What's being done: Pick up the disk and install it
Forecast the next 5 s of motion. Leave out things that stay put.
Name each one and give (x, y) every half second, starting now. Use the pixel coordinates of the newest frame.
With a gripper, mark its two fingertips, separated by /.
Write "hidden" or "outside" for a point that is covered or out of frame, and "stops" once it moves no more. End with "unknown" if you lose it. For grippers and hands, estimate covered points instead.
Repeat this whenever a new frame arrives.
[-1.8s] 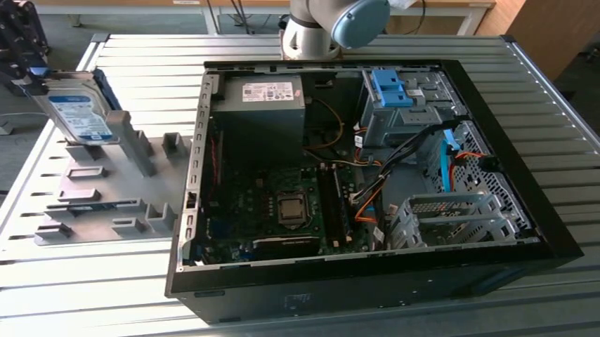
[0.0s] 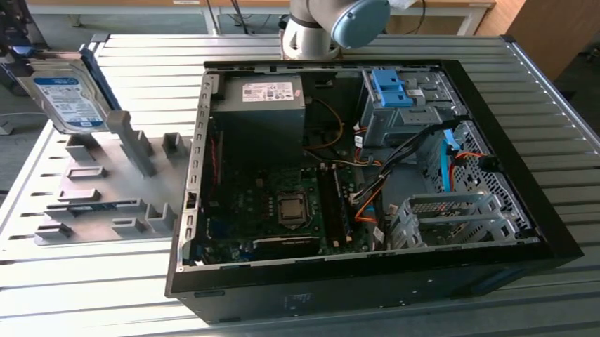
hard disk in blue caddy: (70, 95) (67, 91) (64, 87) (64, 86) (64, 85) (63, 84) (60, 80) (57, 76) (55, 72) (52, 67) (49, 62)
gripper: (35, 64)/(26, 76) (31, 59)/(22, 71) (28, 55)/(19, 67) (28, 55)/(18, 67) (28, 55)/(18, 66) (27, 54)/(17, 65) (23, 48)/(13, 60) (19, 43)/(9, 54) (15, 37)/(4, 49) (10, 32)/outside (6, 26)/outside

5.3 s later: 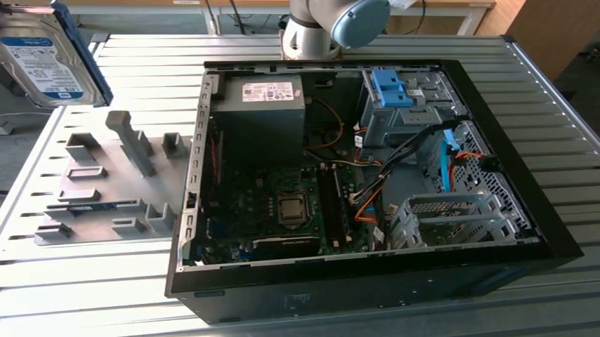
hard disk in blue caddy: (47, 59) (44, 55) (42, 50) (39, 46) (36, 41) (33, 37) (31, 33) (27, 27) (24, 22) (22, 18) (21, 16)
gripper: (3, 22)/outside outside outside outside outside outside outside outside outside outside outside

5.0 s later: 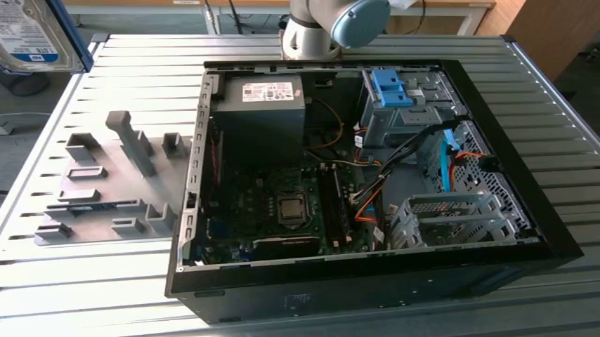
hard disk in blue caddy: (21, 16) (21, 16) (21, 15) (19, 12) (16, 7) (14, 6) (13, 4) stops

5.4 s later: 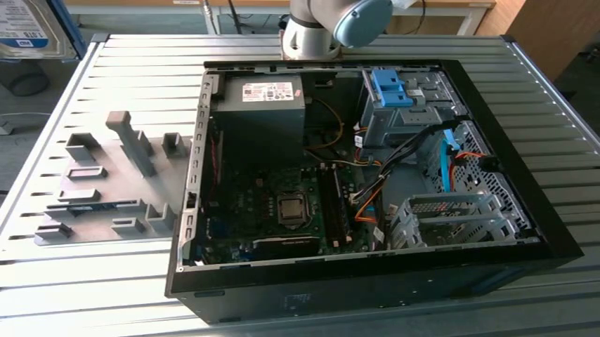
hard disk in blue caddy: (12, 2) (19, 3) (26, 4) (32, 6) (39, 7) (46, 7) (53, 8) (59, 8) (64, 8) (68, 8) (73, 8)

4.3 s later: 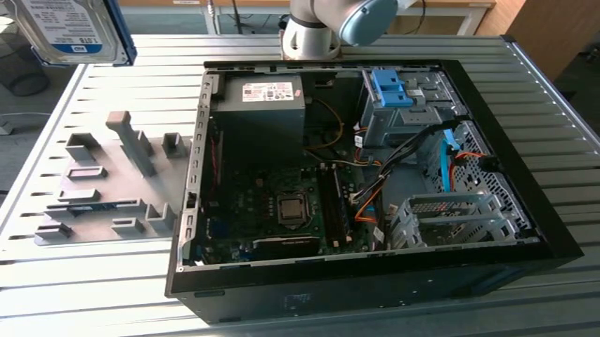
hard disk in blue caddy: (67, 8) (71, 8) (77, 8) (84, 8) (94, 8) (107, 8) (119, 8) (130, 7) (140, 7) (151, 7) (161, 7)

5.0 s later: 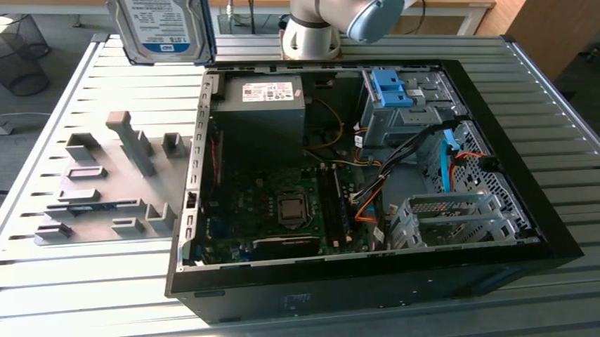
hard disk in blue caddy: (161, 7) (171, 7) (182, 7) (192, 7) (202, 7) (213, 7) (223, 7) (228, 6) (231, 5) stops

